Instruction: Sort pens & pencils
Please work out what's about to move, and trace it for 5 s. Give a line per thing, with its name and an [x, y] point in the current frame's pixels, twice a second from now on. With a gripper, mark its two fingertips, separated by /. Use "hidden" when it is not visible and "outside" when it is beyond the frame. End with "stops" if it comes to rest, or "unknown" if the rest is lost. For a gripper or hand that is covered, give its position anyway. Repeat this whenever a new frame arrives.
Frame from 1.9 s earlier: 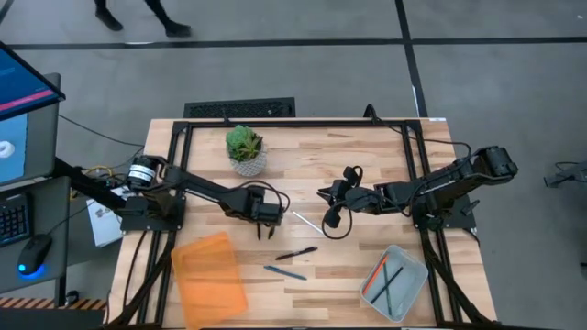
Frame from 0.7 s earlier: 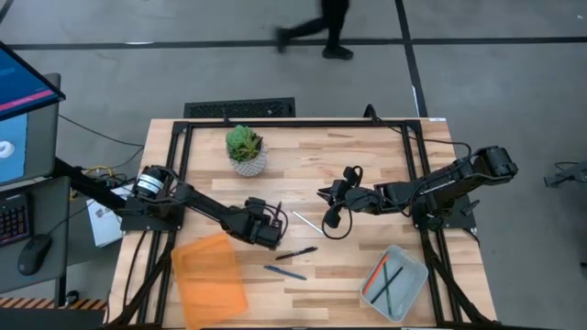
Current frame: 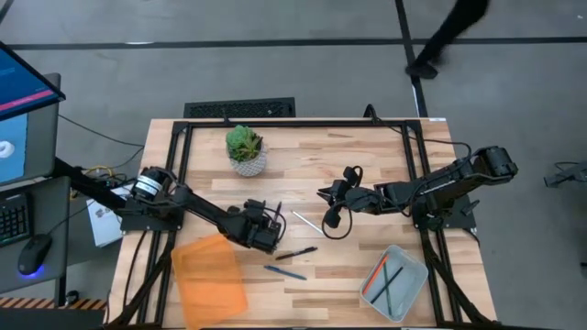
robot's left gripper: [258, 217]/[264, 219] [257, 217]/[263, 219] [257, 216]/[262, 218] [256, 218]/[262, 220] [258, 218]/[264, 220] [259, 218]/[264, 219] [261, 218]/[262, 218] [261, 216]/[262, 216] [263, 213]/[264, 213] [267, 206]/[268, 207] [261, 189]/[261, 190]

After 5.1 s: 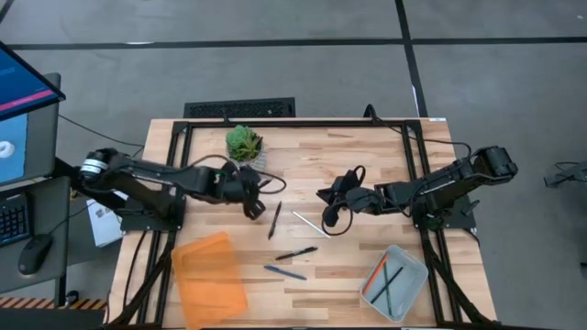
black pen: hidden hidden hidden [223, 247] [210, 279] [210, 276] [215, 278] [215, 278] [217, 283] [217, 291] [217, 291]
robot's left gripper: [256, 188]/[257, 189] [248, 209]/[249, 210] [235, 227]/[236, 229] [223, 250]/[223, 251] [212, 282]/[211, 284] [215, 279]/[214, 280] [219, 278]/[218, 279] [219, 276]/[218, 279] [220, 273]/[217, 281] [240, 240]/[242, 248] [262, 221]/[264, 227]
robot's right gripper: [317, 194]/[319, 192] [315, 199]/[317, 196] [314, 204]/[316, 201] [310, 213]/[311, 210] [313, 219]/[314, 216] [313, 217]/[314, 214] [313, 218]/[314, 215] [313, 218]/[314, 215] [314, 218]/[314, 215] [313, 214]/[314, 211] [308, 217]/[309, 214]

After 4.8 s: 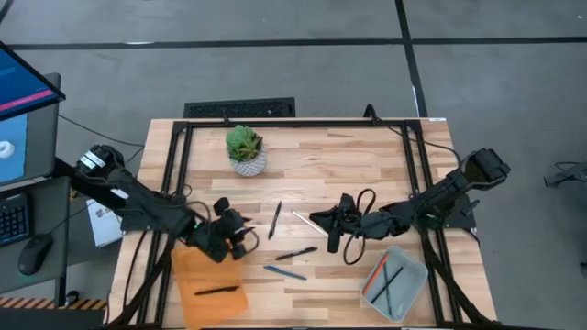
robot's left gripper: [252, 220]/[255, 227] [272, 209]/[275, 215] [278, 202]/[282, 207] [279, 207]/[283, 212] [275, 213]/[280, 218] [273, 217]/[278, 222] [272, 220]/[278, 224] [271, 223]/[276, 228] [270, 222]/[275, 226] stops
robot's right gripper: [310, 217]/[311, 214] [307, 208]/[309, 205] [308, 200]/[310, 197] [311, 206]/[313, 203] [315, 204]/[316, 201] [315, 205]/[316, 202] stops

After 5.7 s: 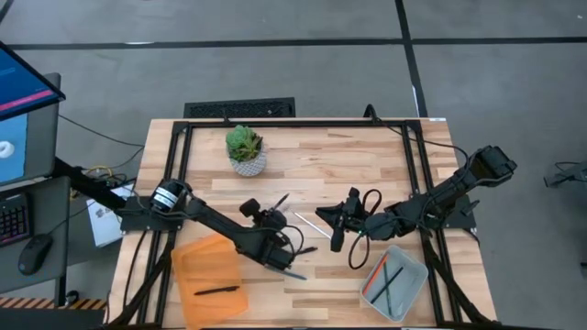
dark grey pen: [274, 208] [272, 197] [240, 210] [197, 284] [202, 283] [210, 279] [209, 280] [218, 272] [213, 280] stops
robot's left gripper: [272, 209]/[273, 209] [268, 197]/[268, 198] [233, 213]/[233, 215] [190, 282]/[190, 284] [191, 280]/[191, 282] [205, 279]/[205, 280] [207, 279]/[206, 280] [215, 269]/[215, 274] [230, 246]/[231, 254] [249, 241]/[249, 249] [252, 241]/[252, 250]
robot's right gripper: [316, 212]/[317, 208] [316, 214]/[318, 210] [317, 216]/[318, 213] [316, 216]/[318, 212] [316, 214]/[317, 210] [316, 211]/[317, 208] [316, 212]/[317, 209] [316, 214]/[318, 211] [316, 214]/[318, 211] [314, 237]/[316, 233] [317, 234]/[319, 231]

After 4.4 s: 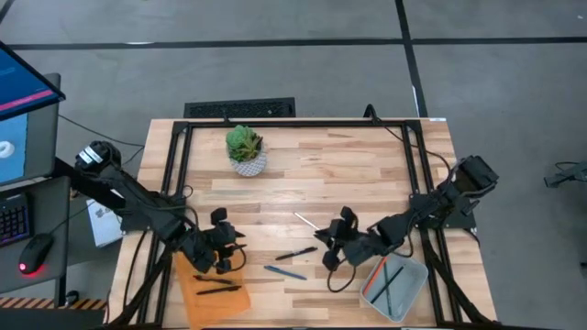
white pencil: [314, 226] [314, 226] [315, 221] [316, 206] [316, 197] stops
robot's right gripper: [314, 234]/[315, 230] [317, 234]/[319, 231] [318, 233]/[320, 230] [318, 232]/[321, 229] [315, 220]/[317, 216] [311, 217]/[311, 213] [320, 198]/[320, 194] [323, 197]/[324, 194] stops

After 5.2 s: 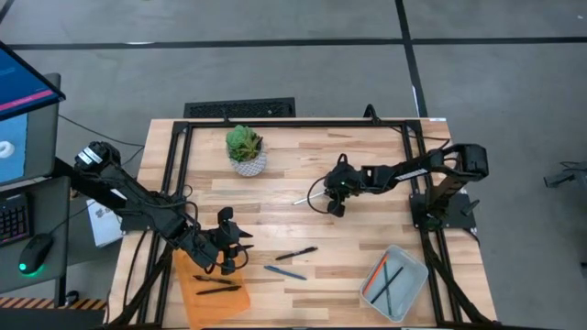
white pencil: [315, 197] [301, 174] [303, 166] stops
robot's right gripper: [326, 194]/[327, 191] [318, 202]/[318, 199] [312, 193]/[313, 190] [316, 181]/[317, 178] [314, 179]/[316, 177] [316, 174]/[318, 172] [316, 173]/[317, 171] [311, 170]/[313, 168] [316, 171]/[318, 169] [315, 174]/[317, 172] [313, 176]/[315, 174]

